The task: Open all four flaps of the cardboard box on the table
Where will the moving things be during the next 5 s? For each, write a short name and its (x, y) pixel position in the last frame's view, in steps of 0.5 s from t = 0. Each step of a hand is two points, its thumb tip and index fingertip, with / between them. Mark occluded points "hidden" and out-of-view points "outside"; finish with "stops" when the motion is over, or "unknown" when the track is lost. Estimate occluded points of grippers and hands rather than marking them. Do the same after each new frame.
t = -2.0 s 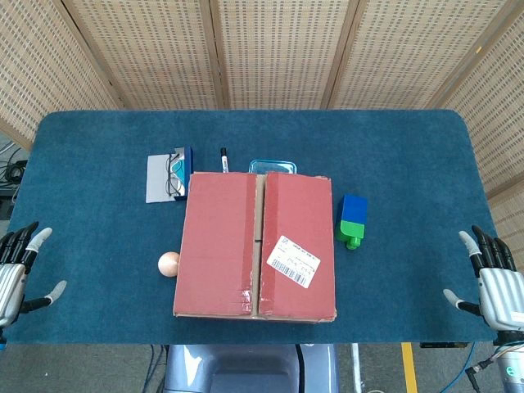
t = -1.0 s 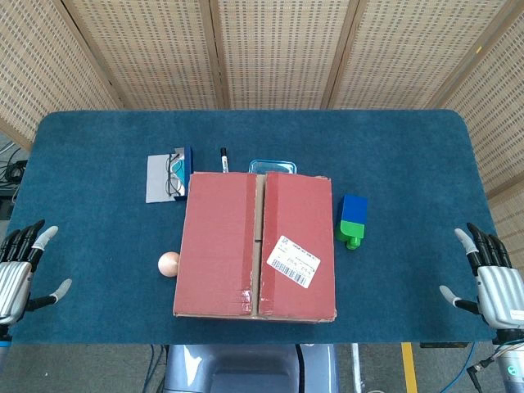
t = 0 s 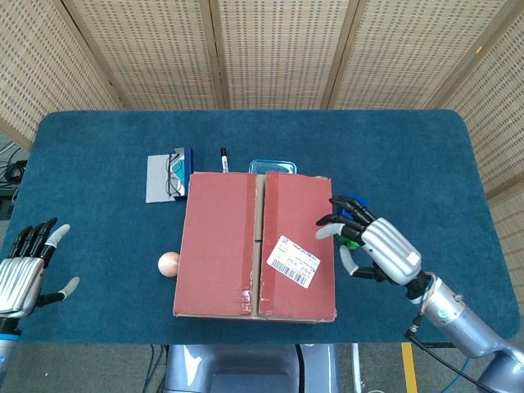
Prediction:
left hand: (78, 278)/(69, 226) (86, 279)/(80, 227) (90, 282)/(85, 230) (86, 284)/(80, 233) (85, 284)/(79, 233) (84, 281)/(77, 229) (84, 279)/(75, 228) (81, 277)/(72, 224) (79, 273)/(71, 221) (87, 268)/(84, 217) (118, 251)/(132, 206)
right hand: (342, 247)/(317, 236) (292, 247)/(269, 245) (273, 248)/(255, 245) (270, 251)/(254, 249) (270, 249)/(261, 253) (277, 244)/(269, 249) (298, 231)/(291, 233) (339, 216)/(331, 216) (374, 205)/(366, 204) (394, 206)/(382, 200) (408, 218)/(387, 190)

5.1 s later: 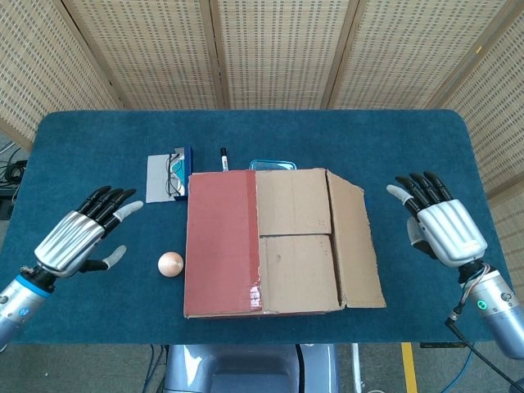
left hand: (124, 247)/(142, 204) (161, 228)/(199, 205) (226, 233)/(261, 229) (258, 239)/(282, 242) (256, 241)/(269, 247) (246, 234)/(259, 234) (226, 219)/(240, 218) (186, 204)/(202, 202) (137, 196)/(154, 202) (141, 204)/(157, 176) (178, 222)/(191, 164)
right hand: (411, 220)/(388, 188) (424, 233)/(408, 198) (431, 245)/(418, 209) (435, 249)/(422, 214) (435, 249)/(422, 214) (436, 250)/(423, 214) (434, 248)/(421, 212) (430, 245)/(418, 210) (424, 244)/(410, 210) stops

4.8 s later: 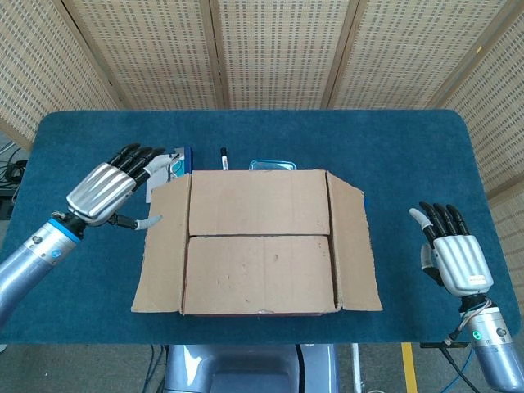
left hand: (161, 217)/(174, 156) (205, 230)/(216, 175) (220, 241)/(238, 190) (222, 238)/(237, 188) (215, 233)/(232, 179) (205, 198)/(214, 135) (205, 164)/(209, 105) (201, 146)/(202, 90) (203, 157)/(203, 107) (210, 180)/(210, 162) (221, 213)/(220, 207)
right hand: (424, 245)/(411, 210) (429, 246)/(416, 210) (436, 246)/(423, 211) (437, 247)/(425, 212) (441, 246)/(429, 210) (442, 246)/(430, 210) (445, 247)/(434, 210) (448, 247)/(436, 211) stops

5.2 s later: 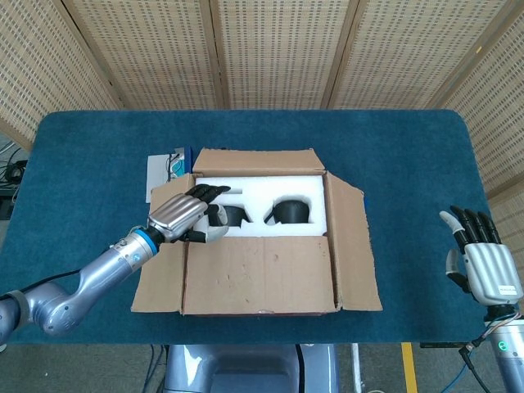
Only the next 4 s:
left hand: (227, 228)/(225, 223) (230, 243)/(228, 235) (229, 241)/(228, 236) (223, 237)/(226, 236) (222, 256)/(234, 241) (208, 298)/(228, 300) (204, 317)/(221, 317) (190, 287)/(210, 265) (136, 253)/(143, 209)

